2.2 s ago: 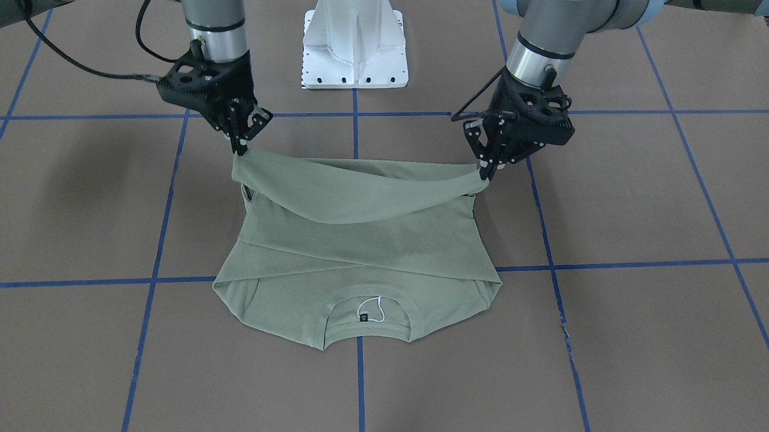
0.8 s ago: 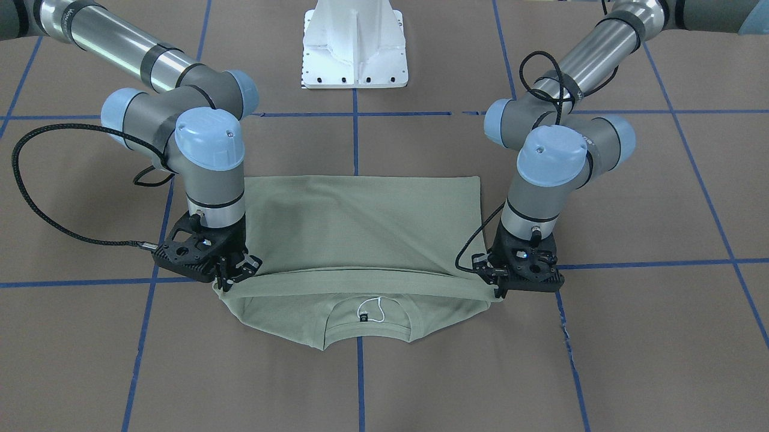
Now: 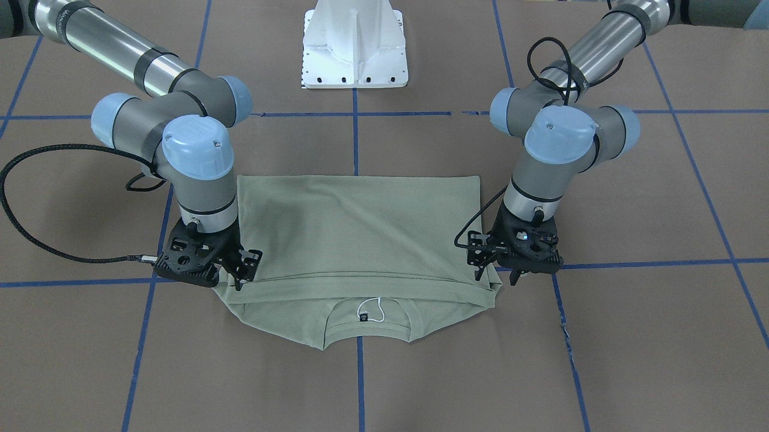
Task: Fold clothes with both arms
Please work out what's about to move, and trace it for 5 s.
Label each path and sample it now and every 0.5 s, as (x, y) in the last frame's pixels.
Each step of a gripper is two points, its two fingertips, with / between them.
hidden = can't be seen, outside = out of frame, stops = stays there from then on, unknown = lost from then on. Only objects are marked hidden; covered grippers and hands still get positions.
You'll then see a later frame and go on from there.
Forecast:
green T-shirt: (359, 254) (359, 254) (359, 254) (359, 254) (366, 255) (377, 257) (390, 261) (417, 280) (443, 299) (453, 306) (453, 306)
robot's left gripper: (509, 281)/(479, 277) (509, 210)/(467, 199) (495, 191)/(459, 182) (490, 193)/(461, 187) (474, 191)/(471, 191) (475, 186)/(474, 185) (538, 237)/(537, 237) (589, 336)/(588, 336) (607, 388)/(598, 385) (617, 347)/(567, 329) (607, 322)/(558, 304)
robot's right gripper: (239, 287)/(208, 280) (241, 277)/(192, 270) (241, 276)/(192, 269) (241, 276)/(192, 268) (241, 276)/(192, 268) (241, 276)/(192, 268) (242, 275)/(194, 267) (246, 272)/(198, 265) (255, 268)/(207, 261) (307, 269)/(263, 262) (344, 267)/(311, 261)

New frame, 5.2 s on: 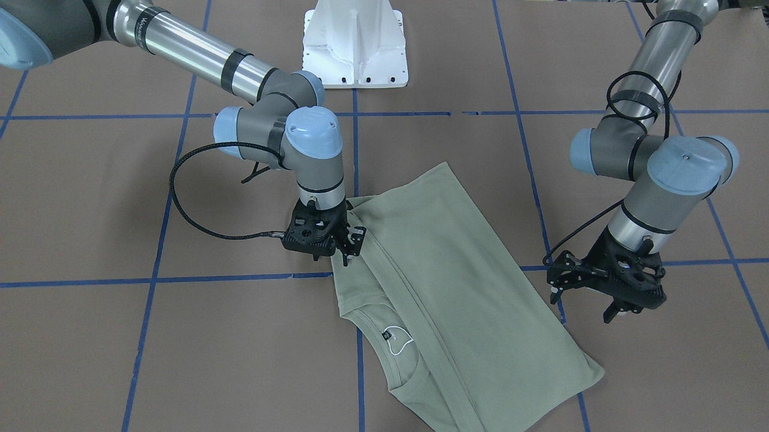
green T-shirt: (453, 306) (449, 304) (444, 302) (433, 294) (393, 263) (373, 247) (371, 246) stops
robot's left gripper: (603, 320)/(554, 302) (596, 317)/(548, 300) (596, 316)/(548, 300) (596, 316)/(548, 299) (596, 316)/(548, 299) (593, 315)/(545, 298) (588, 312)/(541, 295) (571, 285)/(527, 266) (572, 278)/(528, 259) stops
robot's right gripper: (346, 264)/(319, 259) (347, 259)/(325, 256) (338, 257)/(336, 256) (316, 216)/(315, 216) (295, 160)/(294, 160) (296, 147)/(293, 147) (318, 166)/(282, 163) (348, 196)/(307, 195) (345, 200)/(315, 200) (339, 200)/(319, 200) (337, 197)/(321, 197)

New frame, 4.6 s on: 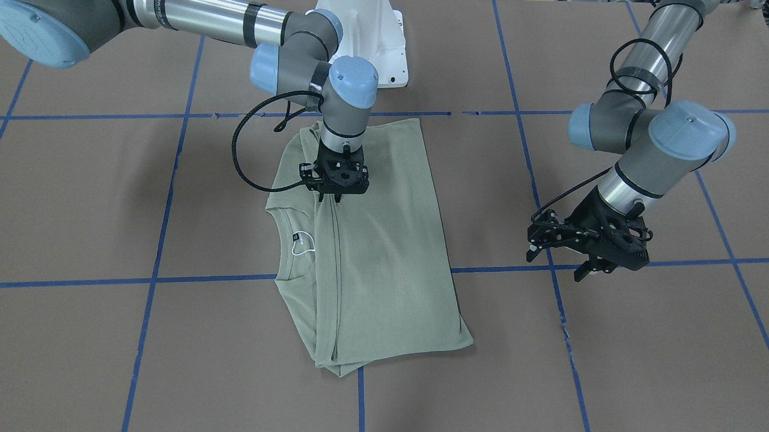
robot's right gripper: (339, 200)/(319, 199) (337, 197)/(321, 197) (335, 193)/(317, 193) (333, 192)/(315, 192) (333, 191)/(316, 191) (332, 190)/(315, 190) (322, 190)/(320, 190) (301, 184)/(301, 184) (279, 185)/(273, 185) (312, 175)/(275, 176) (320, 194)/(276, 194)

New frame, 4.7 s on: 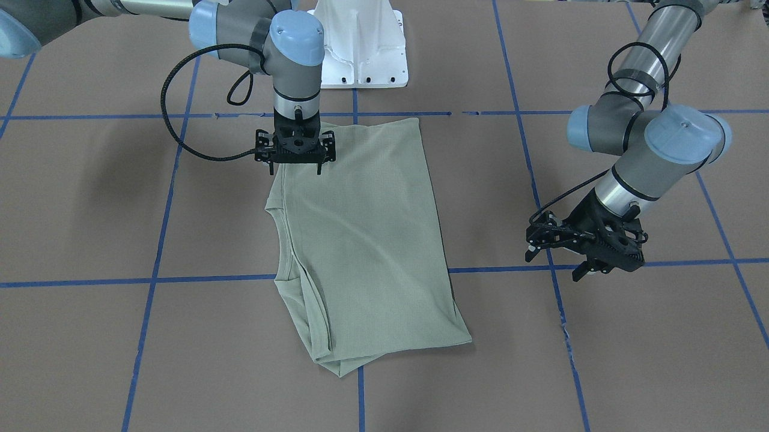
robot's left gripper: (571, 278)/(528, 260) (571, 278)/(528, 260) (571, 278)/(528, 260) (571, 278)/(528, 260) (571, 278)/(528, 260) (563, 270)/(520, 254) (504, 199)/(466, 186) (459, 149)/(426, 143) (434, 127)/(404, 129) (424, 124)/(395, 127) (421, 125)/(393, 126)
robot's right gripper: (317, 174)/(274, 174) (324, 222)/(279, 223) (325, 265)/(281, 268) (314, 271)/(269, 275) (278, 278)/(232, 282) (261, 275)/(212, 280) (274, 212)/(229, 213) (294, 158)/(256, 157) (296, 152)/(259, 150) stops

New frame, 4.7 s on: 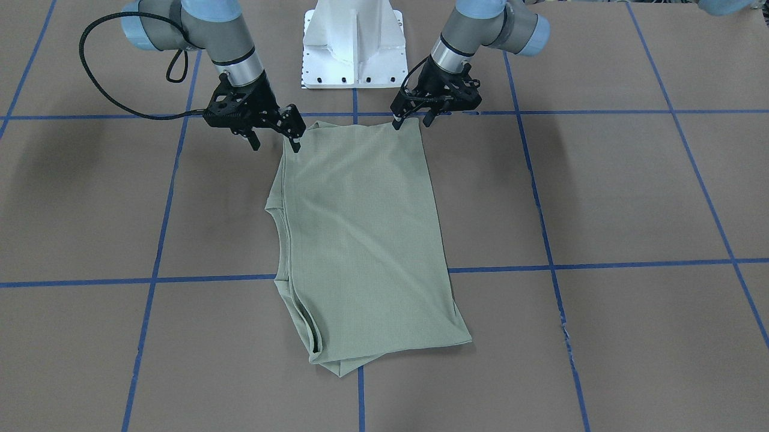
green T-shirt: (365, 245) (365, 245) (365, 245) (365, 245) (365, 245) (365, 245) (365, 245) (365, 245) (365, 242) (363, 226) (361, 210)
robot's left gripper: (424, 127)/(395, 129) (420, 122)/(391, 124) (415, 124)/(393, 125) (417, 126)/(395, 128) (417, 128)/(397, 129) (406, 128)/(404, 128) (403, 125)/(402, 125) (400, 122)/(399, 122) (401, 122)/(400, 122) (401, 122)/(400, 122) (401, 103)/(400, 103)
robot's right gripper: (297, 151)/(260, 150) (297, 152)/(260, 150) (297, 151)/(260, 149) (297, 151)/(260, 149) (299, 150)/(261, 149) (301, 148)/(266, 145) (306, 143)/(277, 132) (307, 146)/(281, 135) (311, 149)/(290, 141) (302, 148)/(300, 147) (299, 130)/(297, 130)

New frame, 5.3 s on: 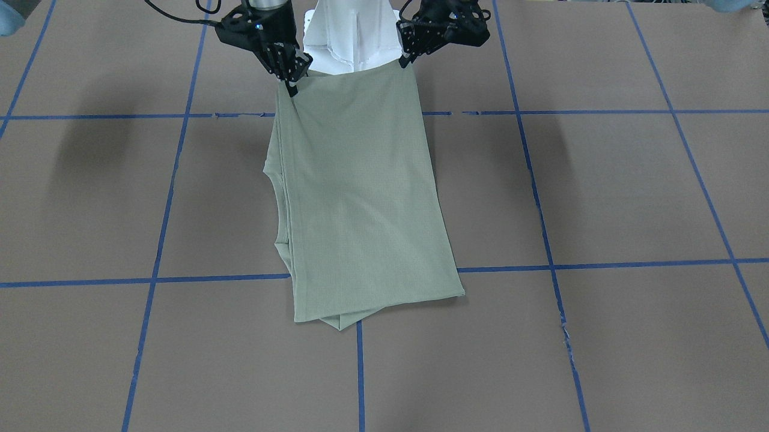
green T-shirt: (359, 200) (361, 209) (364, 217) (365, 224) (364, 228) stops
robot's left gripper: (404, 66)/(402, 66) (411, 64)/(410, 64) (435, 160)/(433, 160) (437, 205)/(435, 205) (441, 221)/(440, 221) (454, 228)/(435, 227) (494, 236)/(449, 228) (500, 237)/(455, 229) (500, 237)/(456, 229) (500, 237)/(455, 228) (526, 228)/(480, 218)
robot's right gripper: (293, 95)/(291, 94) (294, 82)/(291, 81) (306, 164)/(303, 163) (315, 237)/(312, 236) (314, 251)/(311, 250) (328, 265)/(313, 260) (351, 257)/(308, 247) (354, 243)/(312, 237) (327, 270)/(284, 262) (283, 317)/(237, 304) (238, 314)/(184, 311)

